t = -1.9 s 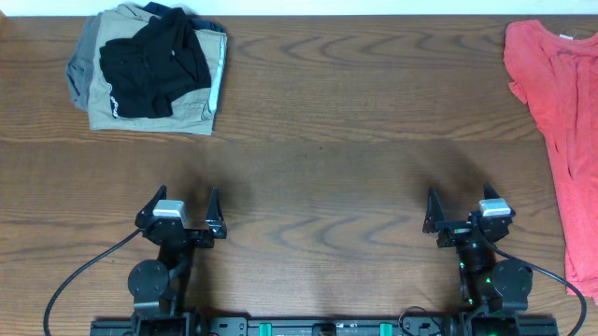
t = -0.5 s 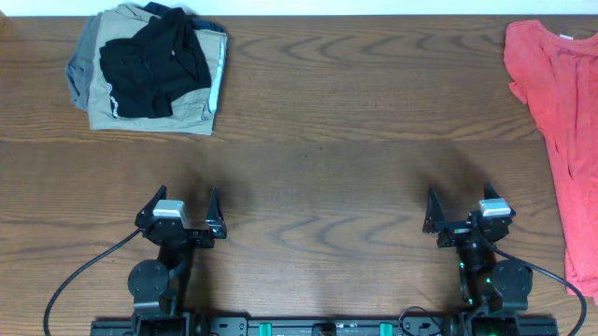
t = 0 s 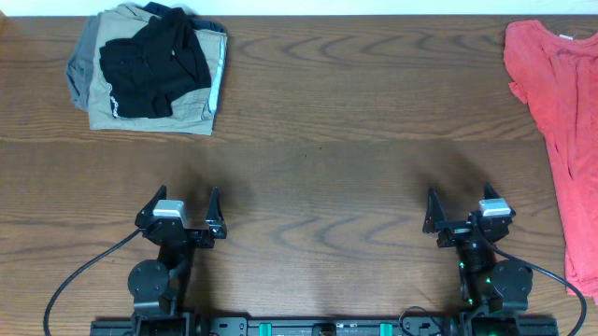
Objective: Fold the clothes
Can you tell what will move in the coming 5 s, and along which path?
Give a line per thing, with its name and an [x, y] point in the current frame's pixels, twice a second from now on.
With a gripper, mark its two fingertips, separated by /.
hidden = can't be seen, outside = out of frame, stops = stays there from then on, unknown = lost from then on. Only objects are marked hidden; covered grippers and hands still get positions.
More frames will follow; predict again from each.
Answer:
robot's right gripper: [431, 189]/[482, 184] [431, 189]/[482, 184] [402, 204]/[438, 188] [408, 222]/[434, 185] [458, 119]/[515, 121] [501, 61]/[559, 63] [500, 93]/[547, 95] [489, 89]/[522, 100] [499, 84]/[525, 100] [507, 85]/[526, 97] [520, 90]/[523, 92]

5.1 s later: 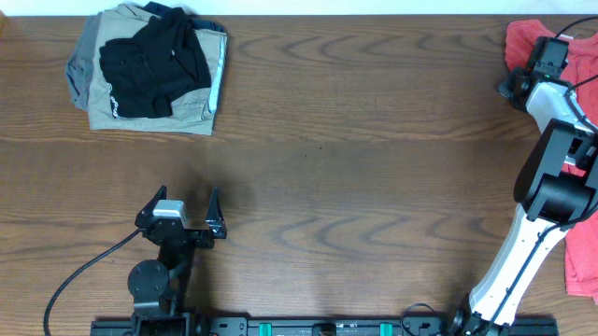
red t-shirt: [574, 138] [568, 138] [523, 137] [450, 135] [402, 142] [390, 147] stops
robot's right gripper: [521, 91]/[521, 91] [490, 82]/[490, 82] [376, 84]/[376, 84] [275, 156]/[275, 156] [260, 223]/[260, 223] [282, 211]/[291, 209] [319, 188]/[338, 189] [407, 140]/[439, 148] [515, 143]/[564, 175] [508, 186]/[544, 211] [491, 191]/[511, 209]

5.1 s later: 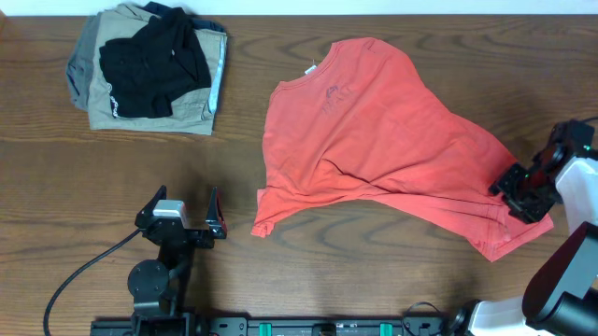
robot's right gripper: [491, 195]/[509, 212] [505, 207]/[522, 221] [496, 206]/[511, 217] [496, 206]/[509, 215] [496, 209]/[506, 216] [500, 213]/[500, 213] [493, 204]/[511, 217] [494, 205]/[509, 216] [496, 210]/[499, 212] [503, 210]/[503, 210] [508, 205]/[508, 205]

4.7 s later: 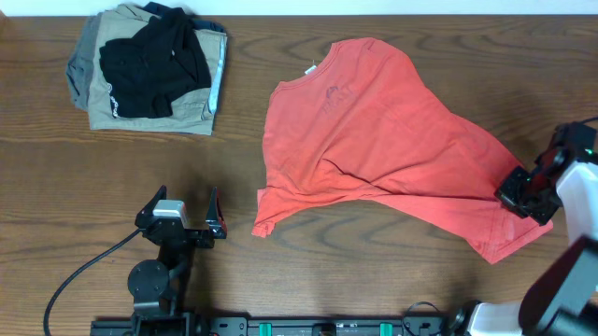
robot's left gripper: [167, 186]/[215, 189] [167, 186]/[215, 189] [167, 186]/[215, 189] [171, 186]/[219, 189] [211, 191]/[246, 203] [219, 188]/[255, 204] [219, 183]/[255, 181] [213, 208]/[249, 195] [225, 225]/[266, 218] [236, 236]/[278, 232] [251, 234]/[278, 233]
robot's right gripper: [506, 206]/[506, 206] [504, 217]/[504, 217] [486, 235]/[486, 235] [472, 238]/[472, 238] stops

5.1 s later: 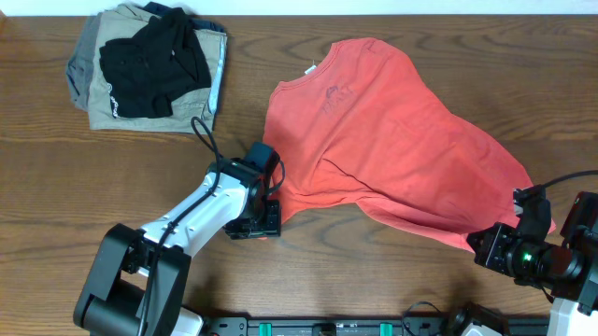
red t-shirt: [390, 152] [390, 152] [386, 155] [378, 162] [369, 168] [361, 173] [360, 175] [360, 175] [357, 177] [351, 180] [342, 187]
robot's left gripper: [253, 234]/[275, 234] [257, 234]/[258, 234] [246, 224]/[247, 224] [233, 230]/[234, 230] [175, 188]/[177, 188] [173, 217]/[221, 213] [212, 233]/[249, 230] [227, 242]/[261, 239] [241, 246]/[253, 245] [211, 246]/[212, 246] [182, 230]/[184, 230]
robot's right gripper: [471, 236]/[471, 236] [471, 236]/[471, 236] [472, 234]/[472, 234] [472, 235]/[472, 235] [526, 204]/[526, 204] [525, 218]/[525, 218] [523, 225]/[523, 225] [524, 224]/[524, 224] [524, 224]/[524, 224] [524, 224]/[524, 224] [511, 221]/[512, 222]

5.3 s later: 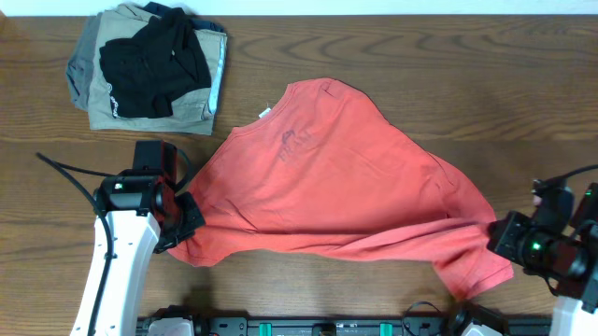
robot's left gripper: [182, 230]/[183, 230] [182, 230]/[183, 229] [176, 219]/[177, 218] [175, 219]/[176, 218] [173, 220]/[177, 217] [172, 220]/[177, 217] [172, 220]/[177, 217] [172, 221]/[177, 218] [172, 221]/[177, 218] [180, 219]/[181, 219] [158, 196]/[165, 192]
robot's right gripper: [490, 225]/[490, 225] [438, 244]/[438, 244] [399, 250]/[399, 250] [363, 253]/[363, 253] [337, 274]/[351, 272] [357, 251]/[390, 251] [354, 265]/[376, 263] [357, 270]/[373, 269] [359, 267]/[363, 266] [373, 259]/[373, 259] [428, 213]/[428, 213]

